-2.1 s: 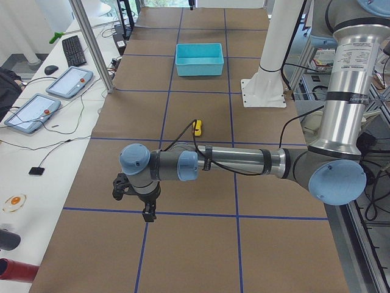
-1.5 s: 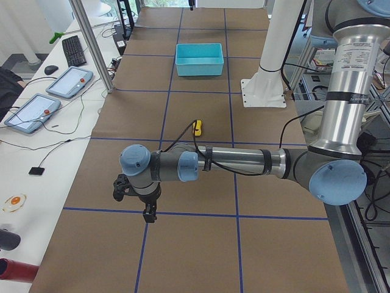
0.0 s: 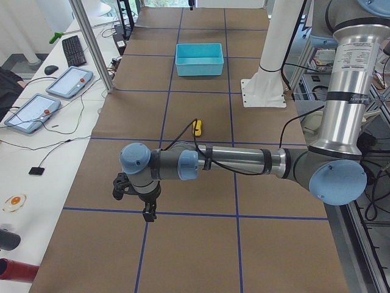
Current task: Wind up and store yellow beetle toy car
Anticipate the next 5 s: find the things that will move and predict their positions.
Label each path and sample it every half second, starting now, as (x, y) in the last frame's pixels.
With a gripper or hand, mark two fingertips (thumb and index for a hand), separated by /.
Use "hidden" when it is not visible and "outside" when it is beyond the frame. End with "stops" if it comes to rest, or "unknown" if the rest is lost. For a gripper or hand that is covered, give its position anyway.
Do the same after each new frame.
robot's left gripper: (154, 217)/(158, 195) (155, 217)/(158, 195) (154, 216)/(158, 194) (152, 212)/(157, 190) (151, 210)/(156, 188) (151, 194)/(157, 173) (159, 155)/(169, 139) (170, 128)/(182, 116) (179, 112)/(193, 104) (187, 107)/(203, 104) (192, 109)/(208, 106)

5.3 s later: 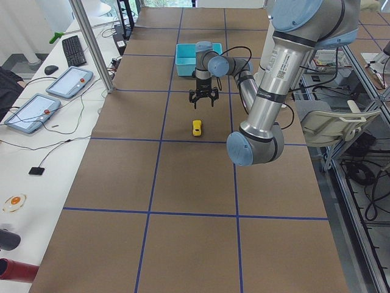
robot's left gripper: (196, 109)/(211, 107) (194, 109)/(209, 110) (190, 115)/(205, 115) (189, 118)/(204, 119) (190, 120)/(204, 121) (190, 122)/(204, 122) (190, 123)/(203, 123) (191, 124)/(203, 124) stops

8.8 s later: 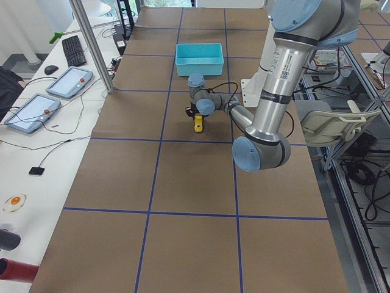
yellow beetle toy car: (199, 124) (199, 126) (199, 127) (199, 129) (199, 131) (200, 132) (200, 133) (201, 135) (202, 137) (203, 140) (204, 143)
robot's left gripper: (195, 120)/(203, 120) (195, 121)/(203, 121) (194, 122)/(202, 123) (195, 124)/(203, 125) (196, 126)/(204, 126) (196, 127)/(204, 127) (196, 128)/(204, 128) (197, 130)/(205, 130) (198, 133)/(206, 133) (199, 135)/(208, 135) (201, 137)/(209, 137)

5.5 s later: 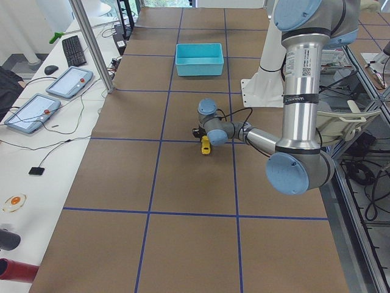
yellow beetle toy car: (205, 145) (208, 151) (209, 147) (208, 128) (208, 109) (208, 95) (207, 86) (207, 81) stops
robot's left gripper: (201, 140)/(210, 140) (203, 145)/(211, 145) (206, 152)/(215, 152) (203, 154)/(220, 154) (203, 155)/(219, 154) (201, 155)/(218, 151) (198, 160)/(212, 151) (188, 176)/(196, 161) (179, 187)/(182, 168) (172, 188)/(171, 169) (172, 204)/(171, 183)
robot's right gripper: (190, 5)/outside (190, 5)/outside (190, 5)/outside (190, 5)/outside (190, 5)/outside (190, 5)/outside (190, 5)/outside (189, 5)/outside (184, 9)/(182, 3) (182, 21)/(177, 15) (187, 31)/(179, 27)

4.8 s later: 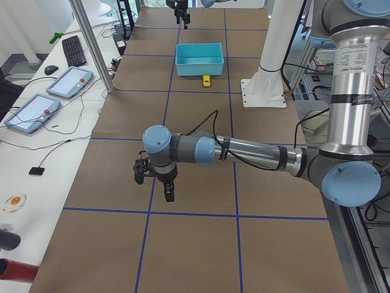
yellow beetle toy car: (207, 81) (207, 81) (207, 81) (207, 81) (207, 81) (207, 81) (207, 81) (207, 81) (207, 81) (205, 70) (202, 55)
human hand: outside outside outside (2, 87)/(4, 92) (12, 84)/(16, 87) (22, 82)/(27, 82) (28, 80)/(34, 79) stops
robot's left gripper: (172, 198)/(171, 178) (171, 206)/(169, 185) (172, 207)/(170, 186) (170, 202)/(167, 181) stops
robot's right gripper: (184, 29)/(177, 24) (194, 35)/(185, 32) (205, 46)/(192, 44) (210, 61)/(197, 60) (216, 70)/(203, 68) (214, 73)/(201, 72) (212, 78)/(200, 78) (212, 80)/(200, 80) (211, 81)/(202, 81) (210, 75)/(204, 75) (205, 57)/(198, 56)

